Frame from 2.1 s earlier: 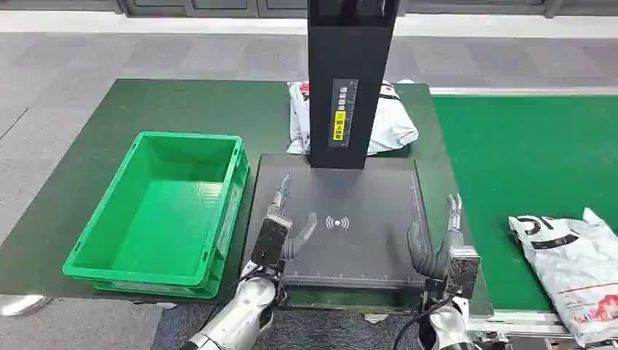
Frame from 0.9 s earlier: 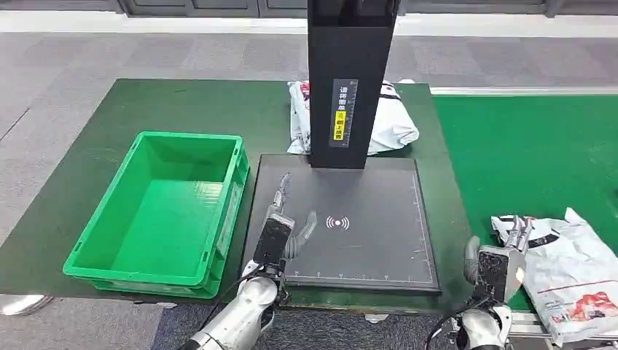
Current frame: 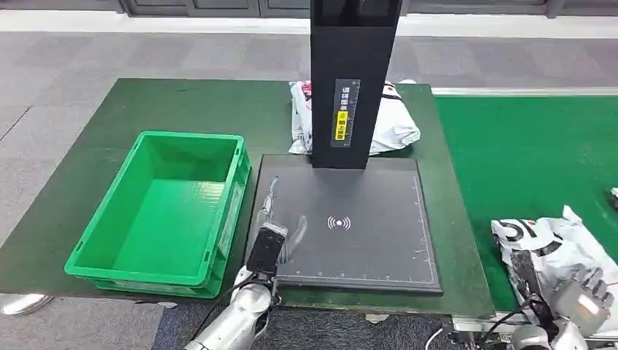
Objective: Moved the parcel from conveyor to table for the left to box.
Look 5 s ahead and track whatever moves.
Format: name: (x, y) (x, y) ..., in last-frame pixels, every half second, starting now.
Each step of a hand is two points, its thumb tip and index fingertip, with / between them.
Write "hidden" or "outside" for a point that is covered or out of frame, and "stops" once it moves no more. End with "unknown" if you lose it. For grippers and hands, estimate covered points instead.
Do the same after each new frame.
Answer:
white printed mailer parcel: (558, 271) (550, 267) (538, 266) (519, 247) (514, 245) (519, 259) (519, 259) (518, 259) (517, 260) (517, 261) (495, 242)
white printed mailer parcel: (615, 196) (610, 205) (607, 210) (604, 212) (602, 216) (600, 221) (597, 225) (595, 231) (592, 236) (588, 242) (580, 238)
left robot hand: (303, 218)/(277, 178) (292, 215)/(264, 178) (287, 215)/(259, 178) (285, 213)/(256, 176) (286, 208)/(257, 170) (291, 199)/(262, 162) (299, 195)/(270, 155) (295, 203)/(266, 165) (293, 206)/(264, 168) (292, 208)/(263, 171) (292, 203)/(263, 165)
right robot hand: (541, 274)/(580, 265) (533, 274)/(562, 262) (518, 271)/(544, 259) (491, 256)/(513, 233) (432, 219)/(446, 192) (364, 179)/(372, 151) (363, 173)/(382, 136) (452, 206)/(476, 184) (477, 231)/(496, 212) (501, 256)/(517, 240) (467, 238)/(482, 219)

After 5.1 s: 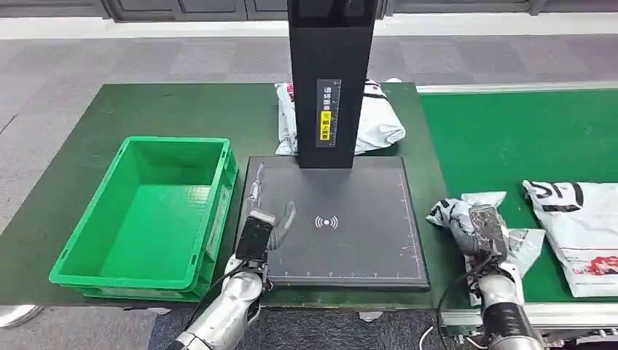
white printed mailer parcel: (491, 238) (396, 195) (360, 196) (332, 197) (331, 201) (330, 203) (331, 203) (331, 203) (334, 209) (323, 210) (250, 158)
white printed mailer parcel: (578, 237) (578, 240) (576, 242) (574, 245) (569, 245) (563, 245) (558, 245) (552, 245) (547, 245) (541, 246) (531, 244)
left robot hand: (292, 202)/(263, 164) (291, 200)/(262, 162) (300, 196)/(271, 157) (306, 193)/(277, 153) (301, 194)/(271, 156) (304, 193)/(277, 154) (314, 191)/(291, 149) (324, 189)/(305, 144) (333, 215)/(323, 181) (329, 224)/(322, 196) (249, 175)/(237, 152)
right robot hand: (460, 235)/(475, 215) (402, 181)/(425, 164) (361, 183)/(381, 162) (329, 188)/(345, 161) (326, 199)/(339, 166) (345, 191)/(360, 159) (378, 171)/(398, 144) (411, 151)/(436, 130) (429, 155)/(450, 133) (427, 167)/(445, 144) (426, 187)/(444, 166)

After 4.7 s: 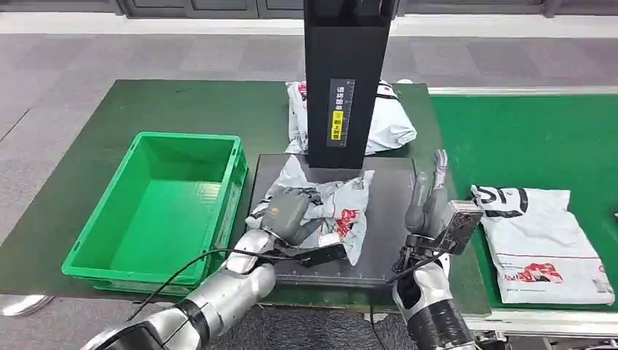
white printed mailer parcel: (315, 209) (205, 145) (123, 162) (169, 182) (186, 191) (188, 198) (187, 205) stops
white printed mailer parcel: (538, 246) (528, 244) (524, 244) stops
white printed mailer parcel: hidden (613, 214) (611, 216) (609, 219) (606, 221) (604, 222) (600, 225) (597, 227) (594, 230) (593, 232) (592, 234)
left robot hand: (323, 220)/(316, 191) (202, 161)/(186, 142) (126, 171)/(99, 151) (179, 188)/(148, 133) (202, 168)/(181, 133) (188, 155)/(169, 131) (158, 139)/(123, 104) (124, 117)/(74, 80) (110, 116)/(55, 81) (107, 116)/(53, 83) (187, 147)/(148, 116)
right robot hand: (422, 174)/(439, 151) (430, 196)/(448, 176) (443, 213)/(461, 193) (449, 206)/(465, 186) (453, 203)/(469, 182) (448, 210)/(465, 189) (450, 212)/(469, 191) (462, 203)/(484, 185) (462, 200)/(483, 183) (464, 199)/(485, 182) (491, 222)/(518, 205)

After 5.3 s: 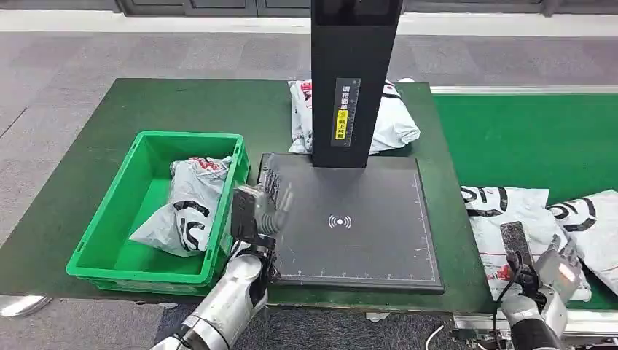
white printed mailer parcel: (521, 246) (521, 246) (508, 236) (504, 234) (501, 232) (462, 162) (396, 184) (371, 200) (345, 217) (331, 227) (333, 227)
white printed mailer parcel: (591, 236) (591, 238) (587, 242) (586, 244) (580, 247) (573, 248) (567, 249) (562, 250) (556, 251) (552, 251) (549, 251)
left robot hand: (291, 187)/(271, 158) (318, 209)/(299, 168) (314, 209)/(295, 169) (312, 209)/(295, 168) (311, 209)/(294, 169) (294, 201)/(273, 164) (295, 190)/(273, 152) (295, 188)/(272, 149) (295, 185)/(271, 146) (307, 190)/(284, 148) (335, 205)/(320, 160)
right robot hand: (525, 251)/(557, 236) (528, 256)/(560, 242) (494, 263)/(517, 244) (495, 264)/(515, 242) (488, 265)/(503, 240) (432, 209)/(459, 195) (385, 206)/(409, 190) (365, 215)/(384, 189) (344, 225)/(359, 188) (353, 223)/(365, 184) (404, 205)/(420, 175)

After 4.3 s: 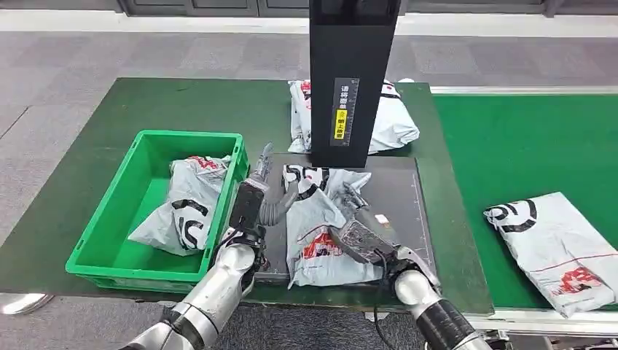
white printed mailer parcel: (330, 227) (332, 227) (334, 227) (334, 226) (327, 222) (287, 226) (169, 137) (160, 155) (152, 172) (145, 186) (148, 186)
white printed mailer parcel: (553, 251) (550, 251) (547, 251) (544, 252) (539, 252) (534, 253) stops
left robot hand: (295, 184)/(270, 144) (323, 199)/(306, 155) (351, 214)/(341, 166) (370, 232)/(366, 185) (354, 259)/(352, 233) (322, 238)/(315, 213) (210, 129)/(178, 107) (203, 142)/(174, 116) (196, 155)/(169, 125) (187, 160)/(159, 126) (179, 139)/(142, 108)
right robot hand: (332, 230)/(344, 188) (383, 213)/(398, 178) (434, 195)/(452, 169) (473, 180)/(492, 160) (461, 177)/(477, 156) (442, 181)/(456, 159) (451, 184)/(465, 162) (452, 191)/(466, 170) (454, 198)/(467, 177) (456, 203)/(468, 182) (463, 201)/(475, 180)

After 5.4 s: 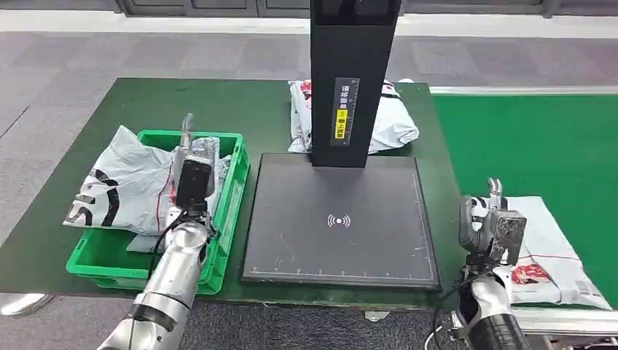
white printed mailer parcel: (186, 208) (186, 208) (186, 208) (186, 208) (171, 214) (176, 212) (181, 210) stops
white printed mailer parcel: (148, 186) (148, 186) (148, 186) (148, 186) (131, 193) (136, 191) (141, 188) stops
white printed mailer parcel: (531, 252) (531, 252) (528, 252) (512, 248) (487, 238) (444, 206) (401, 175) (380, 164) (372, 168) (356, 187) (340, 210)
left robot hand: (212, 145)/(190, 114) (317, 173)/(302, 130) (333, 213)/(315, 169) (314, 218)/(295, 179) (297, 206)/(275, 170) (294, 195)/(269, 159) (290, 183)/(263, 148) (290, 178)/(261, 143) (291, 177)/(262, 142) (288, 177)/(259, 141) (284, 176)/(255, 140)
right robot hand: (467, 198)/(491, 179) (505, 208)/(533, 199) (520, 264)/(554, 249) (497, 265)/(517, 245) (467, 248)/(486, 230) (428, 222)/(450, 202) (388, 196)/(415, 174) (370, 186)/(398, 162) (364, 186)/(391, 162) (350, 208)/(370, 179) (333, 239)/(346, 201)

